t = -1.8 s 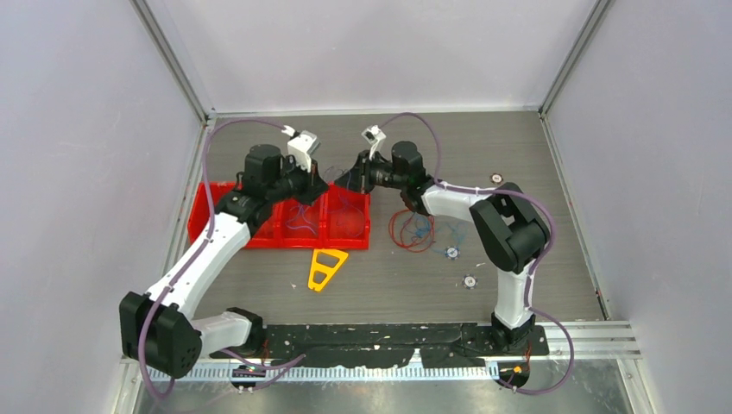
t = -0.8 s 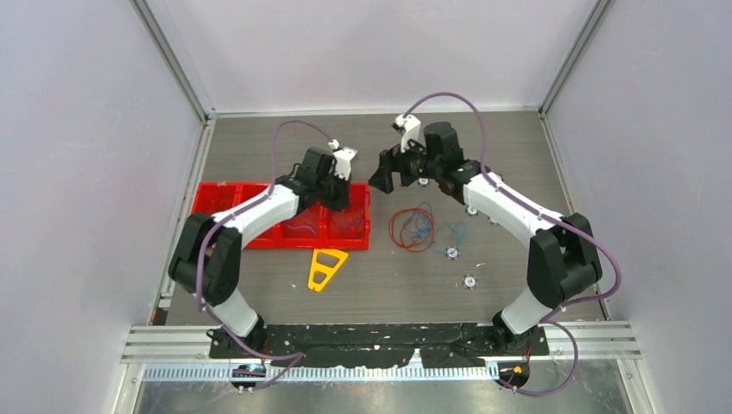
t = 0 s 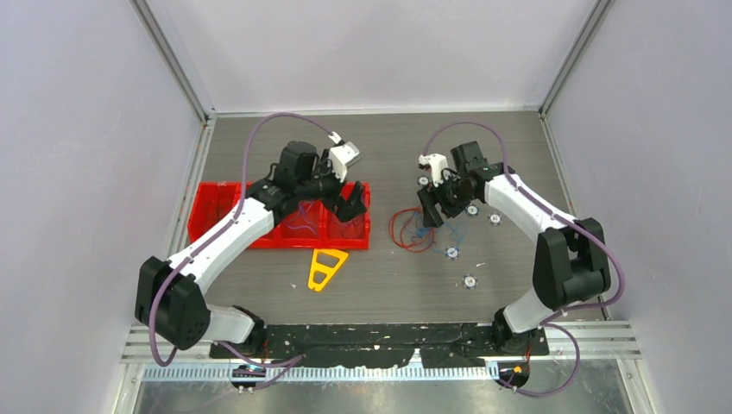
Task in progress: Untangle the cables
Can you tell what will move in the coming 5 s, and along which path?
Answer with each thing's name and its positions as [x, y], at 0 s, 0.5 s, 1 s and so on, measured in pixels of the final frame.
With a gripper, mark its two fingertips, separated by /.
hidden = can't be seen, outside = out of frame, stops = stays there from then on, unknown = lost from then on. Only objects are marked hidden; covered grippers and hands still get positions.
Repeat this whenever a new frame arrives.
red cable: [412, 229] [412, 229] [412, 229] [412, 229] [416, 225] [420, 202] [416, 195] [419, 184] [421, 150] [415, 142] [394, 89]
thin purple cable: [421, 222] [421, 222] [421, 222] [421, 222] [422, 221] [422, 212] [417, 209] [420, 204] [425, 185] [418, 179] [434, 194]
robot's left gripper: [347, 186]/[367, 209] [351, 181]/[370, 206] [362, 158]/[378, 189] [359, 159]/[377, 189] [352, 158]/[372, 187] [359, 153]/[376, 185] [404, 151]/[414, 186] [419, 181]/[419, 181] [415, 143]/[416, 143] [412, 136]/[412, 136] [395, 101]/[396, 100]
robot's right gripper: [425, 225]/[442, 212] [433, 221]/[434, 221] [433, 187]/[438, 183] [431, 218]/[440, 216] [431, 222]/[432, 222] [440, 181]/[441, 181] [433, 183]/[434, 182] [433, 197]/[450, 175] [428, 211]/[451, 197] [393, 194]/[419, 178] [420, 186]/[421, 185]

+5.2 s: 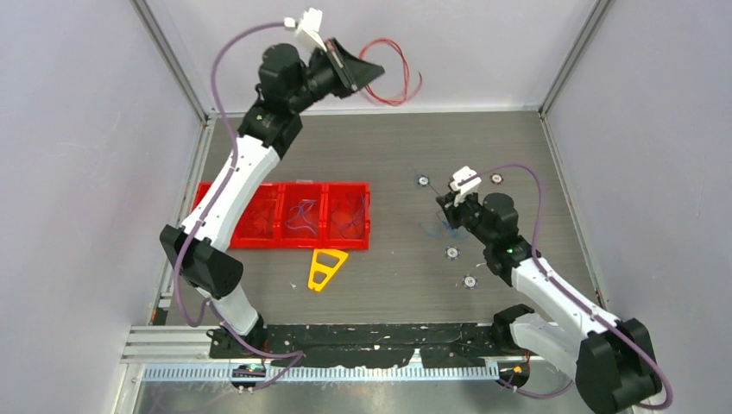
red cable: [388, 72] [342, 113] [255, 194] [257, 205] [256, 211] [258, 202] [259, 207] stops
thin purple cable: [439, 199] [455, 208] [452, 204] [452, 204] [452, 204] [452, 204] [452, 204] [452, 204] [447, 185] [449, 170] [451, 167]
robot's left gripper: [383, 70]/[384, 69] [340, 107]/[341, 107] [252, 187]/[253, 187] [252, 199]/[253, 199] [255, 209]/[255, 209] [246, 189]/[247, 189] [262, 211]/[263, 211] [241, 194]/[266, 197] [298, 154]/[320, 177] [405, 167]/[411, 195] [438, 179]/[438, 180]
robot's right gripper: [437, 198]/[438, 198] [453, 213]/[453, 212] [447, 208]/[448, 208] [447, 211]/[447, 210] [447, 212]/[448, 212] [446, 213]/[447, 213] [446, 213]/[447, 213] [446, 214]/[447, 214] [436, 189]/[436, 189] [432, 170]/[433, 170] [431, 163]/[432, 162]

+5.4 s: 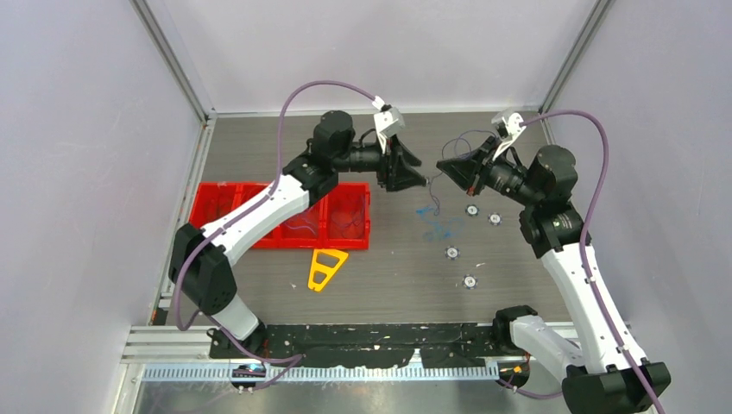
blue cable: [435, 224] [435, 226] [428, 231] [421, 227] [417, 208] [427, 215] [429, 213] [429, 213] [429, 213] [429, 213] [432, 208]
thin purple cable: [453, 166] [453, 172] [443, 177] [433, 162] [417, 135] [358, 101] [348, 158] [349, 192] [349, 210] stops
robot's left gripper: [423, 165]/[427, 181] [429, 141]/[434, 165] [442, 158]/[445, 163] [435, 147]/[435, 147] [416, 117]/[416, 117] [349, 89]/[350, 90] [345, 153]/[345, 153] [347, 189]/[347, 189] [342, 196]/[342, 196] [336, 196]/[349, 201] [326, 177]/[344, 188]
robot's right gripper: [439, 162]/[440, 162] [435, 172]/[436, 171] [426, 178]/[426, 178] [416, 204]/[429, 188] [416, 215]/[418, 213] [436, 216]/[436, 215] stops

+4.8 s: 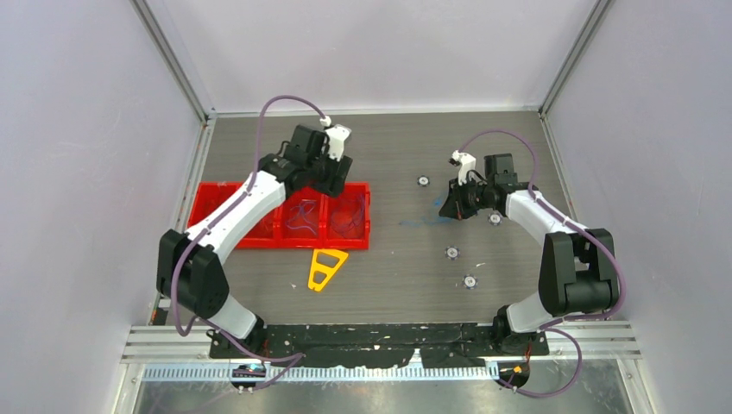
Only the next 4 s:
blue cable: [429, 213] [438, 196] [430, 194] [414, 197] [343, 167] [303, 187] [304, 209] stops
robot's left gripper: [326, 181]/[343, 189] [369, 176]/[383, 196] [421, 170]/[427, 192] [416, 184]/[416, 185] [326, 143]/[326, 144] [298, 179]/[299, 179] [296, 212]/[298, 212] [277, 176]/[303, 192] [246, 143]/[278, 147]
robot's right gripper: [441, 213]/[441, 213] [436, 188]/[437, 188] [427, 185]/[428, 184] [423, 193]/[428, 183] [420, 204]/[434, 180] [418, 205]/[433, 185] [422, 203]/[438, 184] [431, 199]/[449, 182] [467, 160]/[491, 156]

